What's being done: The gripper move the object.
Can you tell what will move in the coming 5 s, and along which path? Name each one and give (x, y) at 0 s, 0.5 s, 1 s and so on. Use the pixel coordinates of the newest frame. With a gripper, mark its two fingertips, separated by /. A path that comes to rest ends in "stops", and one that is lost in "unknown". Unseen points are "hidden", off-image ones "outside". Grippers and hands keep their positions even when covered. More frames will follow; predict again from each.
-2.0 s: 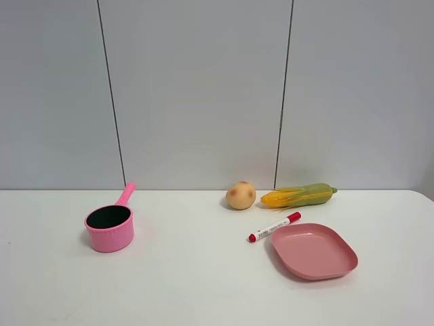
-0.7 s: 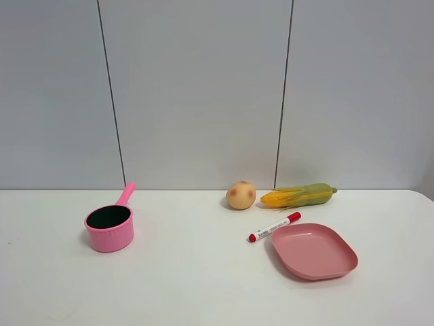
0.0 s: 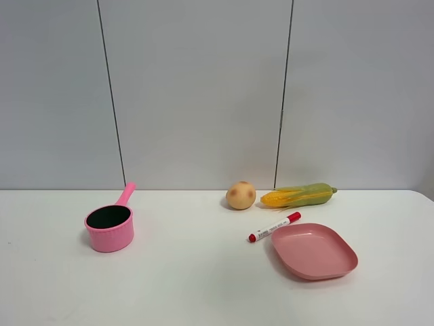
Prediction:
round tan potato with brown spots: (241, 196) (241, 196) (241, 196) (241, 196) (241, 196) (241, 196) (241, 196) (241, 196) (240, 197) (240, 198) (227, 179)
black robot gripper: outside (235, 50)/(281, 51) (224, 106)/(273, 101) (223, 161)/(271, 154) (226, 178)/(272, 172) (224, 184)/(268, 182) (224, 183)/(266, 183) (222, 188)/(263, 190) (226, 192)/(254, 194) (229, 192)/(252, 193) (217, 173)/(238, 173)

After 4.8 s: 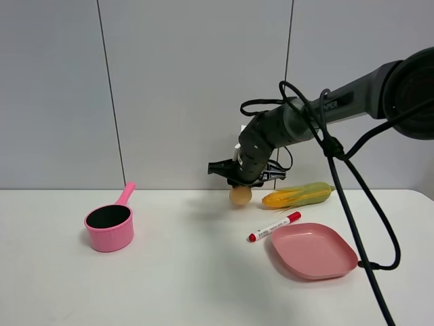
round tan potato with brown spots: (240, 194) (207, 156) (161, 143) (120, 162) (111, 233) (112, 281) (114, 291) stops
black robot gripper: (231, 187)/(252, 188) (197, 151)/(217, 149) (149, 143)/(172, 136) (106, 166)/(133, 154) (97, 240)/(123, 221) (100, 291)/(123, 267) (92, 286)/(117, 262) (78, 266)/(106, 244) (69, 253)/(99, 232) outside (258, 33)/(304, 2)

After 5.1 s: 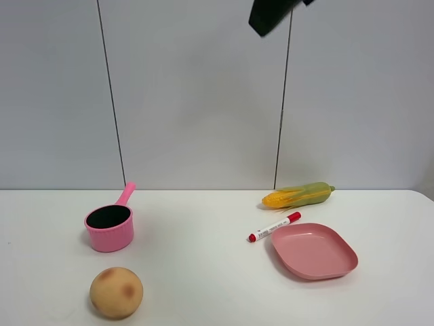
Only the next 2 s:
black robot gripper: (258, 33)/(304, 2) (392, 131)/(429, 108) outside outside outside

